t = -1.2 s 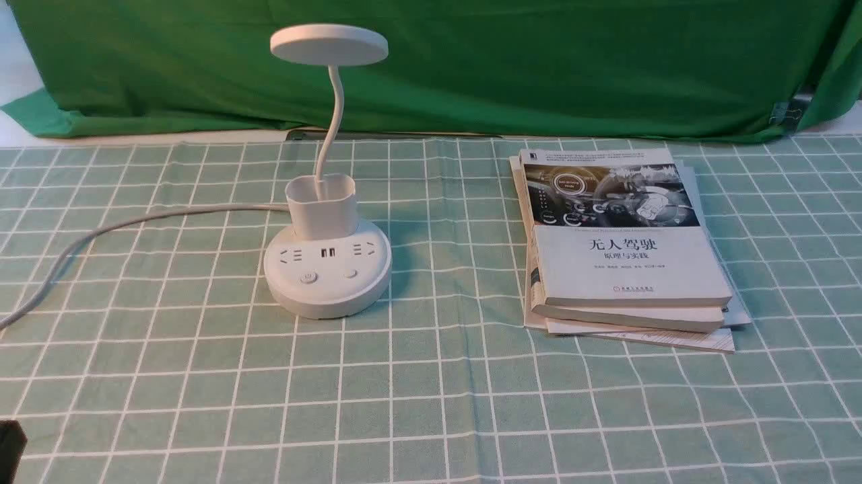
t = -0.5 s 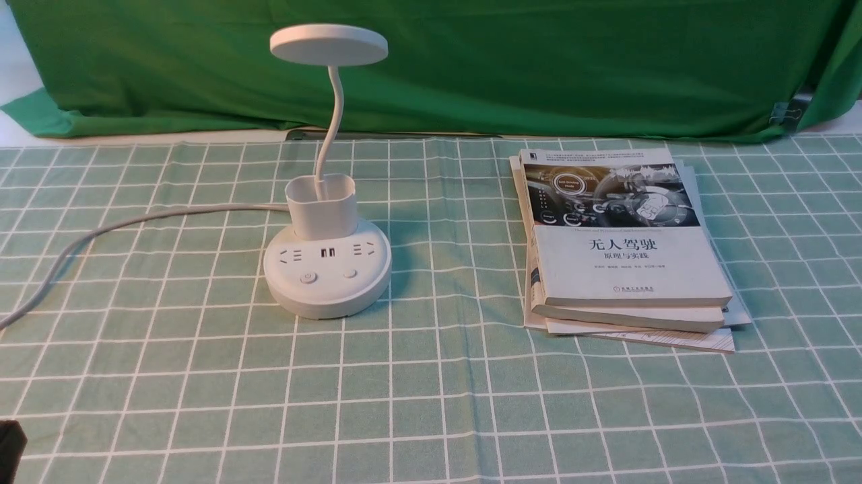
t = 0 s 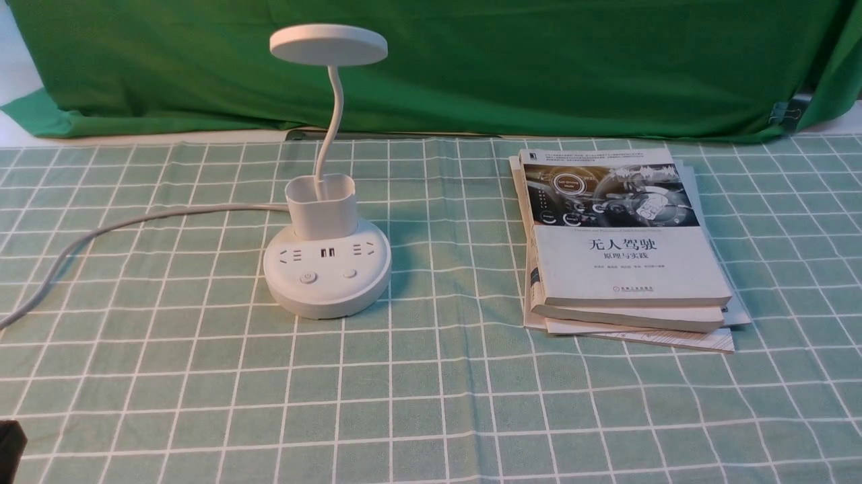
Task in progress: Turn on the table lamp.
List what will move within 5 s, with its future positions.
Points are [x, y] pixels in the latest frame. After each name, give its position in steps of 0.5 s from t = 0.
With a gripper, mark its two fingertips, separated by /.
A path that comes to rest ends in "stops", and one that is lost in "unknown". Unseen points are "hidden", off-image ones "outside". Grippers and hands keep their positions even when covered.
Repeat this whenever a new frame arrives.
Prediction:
robot's left gripper: outside outside outside outside outside [341, 333]/[341, 333] [350, 265]/[350, 265] [346, 262]/[346, 262] [350, 267]/[350, 267] [349, 261]/[350, 261] [305, 280]/[305, 280]

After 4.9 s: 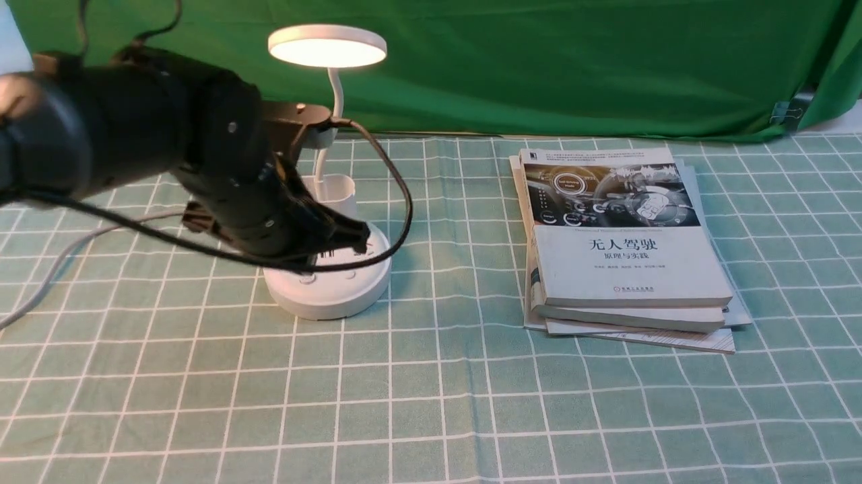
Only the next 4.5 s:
robot's left gripper: [311, 267]/[311, 267] [285, 198]/[285, 199] [1, 121]/[2, 121] [38, 188]/[38, 188] outside [13, 438]/[13, 438] stops

